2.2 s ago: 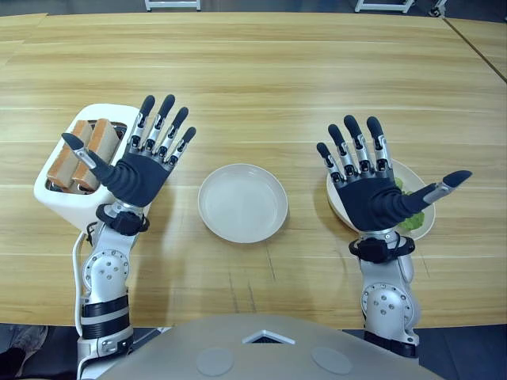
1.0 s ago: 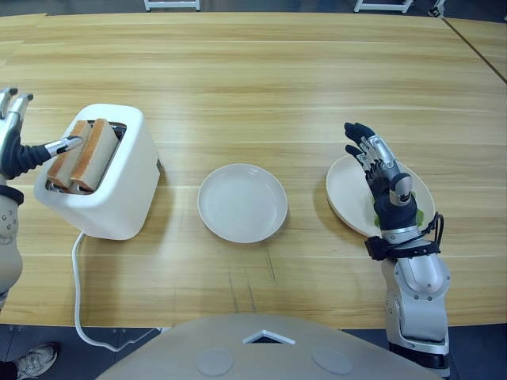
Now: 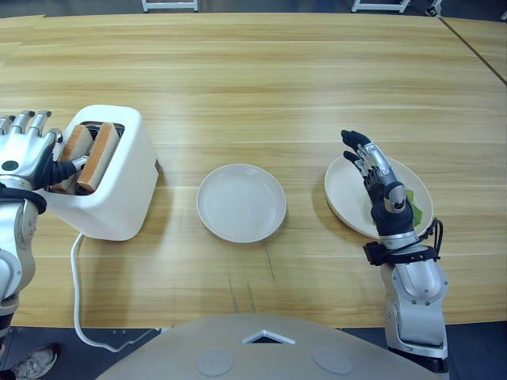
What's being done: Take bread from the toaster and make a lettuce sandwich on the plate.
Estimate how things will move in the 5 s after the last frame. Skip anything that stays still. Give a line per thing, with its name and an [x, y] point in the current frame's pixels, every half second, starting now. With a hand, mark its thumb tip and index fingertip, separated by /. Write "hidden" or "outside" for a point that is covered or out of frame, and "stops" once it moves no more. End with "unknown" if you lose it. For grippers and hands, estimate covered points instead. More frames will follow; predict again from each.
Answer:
bread slice: [78, 166] [76, 159] [53, 95] [94, 103] [176, 158] [258, 213] [276, 228] [277, 232] [279, 237] stops
bread slice: [100, 164] [100, 164] [100, 164] [99, 164] [98, 164] [96, 164] [96, 163] [97, 163] [97, 162] [115, 138] [138, 107]
green lettuce leaf: [398, 201] [398, 201] [397, 200] [389, 193] [377, 181] [364, 169] [340, 181] [313, 197] [285, 214] [281, 220] [284, 222]
small grey plate: [242, 203] [242, 203] [242, 203] [248, 207] [257, 214] [267, 222] [272, 226] [277, 230] [282, 234] stops
large cream plate: [380, 198] [380, 198] [380, 198] [383, 197] [387, 197] [391, 196] stops
left robot hand: [88, 159]/[49, 114] [79, 143]/[66, 124] [44, 74]/[24, 49] [84, 81]/[68, 56] [175, 140]/[168, 119] [265, 199]/[268, 181] [233, 195]/[224, 172] [170, 175]/[144, 145] [106, 155]/[64, 117] [107, 122]/[71, 89] [125, 85]/[99, 61]
right robot hand: [397, 199]/[351, 132] [397, 194]/[361, 131] [381, 202]/[389, 162] [375, 200]/[395, 171] [375, 191]/[387, 167] [375, 182]/[379, 162] [353, 193]/[354, 175] [326, 209]/[325, 193] [299, 225]/[296, 210] [298, 228]/[295, 195] [303, 228]/[302, 171]

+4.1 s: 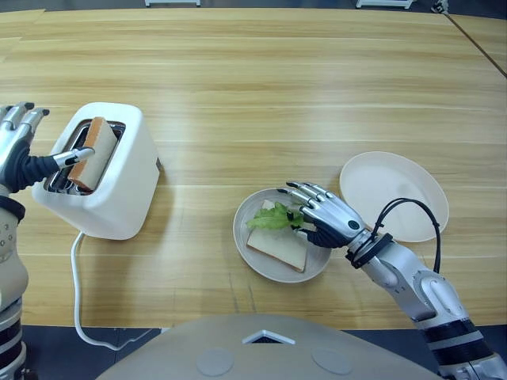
bread slice: [280, 237] [280, 237] [280, 237] [280, 237] [279, 237] [278, 237] [276, 231] [264, 214] [254, 190] [250, 166] [246, 141]
bread slice: [97, 162] [120, 131] [142, 101] [170, 88] [219, 148] [269, 208] [284, 224] [268, 203] [257, 180] [253, 157] [248, 135]
green lettuce leaf: [280, 218] [282, 220] [284, 223] [286, 224] [283, 221] [281, 218] [276, 212] [262, 197] [252, 176] [248, 154] [245, 132]
small grey plate: [283, 235] [283, 235] [283, 235] [283, 235] [282, 235] [281, 234] [278, 228] [263, 211] [252, 188] [248, 164] [245, 140]
left robot hand: [93, 151]/[48, 112] [111, 114]/[76, 84] [128, 77]/[105, 56] [153, 60]/[141, 46] [209, 120]/[202, 108] [266, 181]/[263, 171] [289, 187]/[289, 162] [290, 184]/[291, 127] [273, 187]/[274, 129] [245, 182]/[245, 146] [217, 177]/[216, 164]
right robot hand: [293, 228]/[290, 214] [299, 228]/[296, 190] [304, 228]/[303, 166] [309, 234]/[305, 155] [310, 266]/[291, 193] [311, 298]/[277, 231] [303, 298]/[268, 240] [282, 266]/[253, 214] [269, 236]/[249, 192] [265, 211]/[253, 181] [261, 185]/[258, 169]

